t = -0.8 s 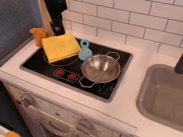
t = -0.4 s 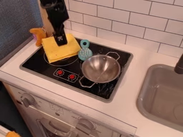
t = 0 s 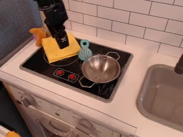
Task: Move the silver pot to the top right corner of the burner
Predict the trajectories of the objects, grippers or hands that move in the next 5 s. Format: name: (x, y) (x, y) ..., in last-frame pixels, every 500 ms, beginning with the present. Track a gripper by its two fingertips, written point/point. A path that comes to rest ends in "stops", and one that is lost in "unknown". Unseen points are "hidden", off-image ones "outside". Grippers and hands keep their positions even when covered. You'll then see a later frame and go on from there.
silver pot: (101, 69) (101, 69) (101, 69) (101, 69) (101, 69) (101, 70) (101, 70) (99, 68) (109, 47) (119, 43) (121, 48)
black robot gripper: (64, 47)/(56, 38) (81, 49)/(65, 44) (91, 59)/(73, 55) (92, 66)/(75, 63) (91, 69)/(74, 66) (90, 71)/(80, 70) (87, 72)/(83, 73) (86, 69)/(82, 71) (95, 50)/(92, 51) (106, 47)/(103, 49) (108, 52)/(105, 52)

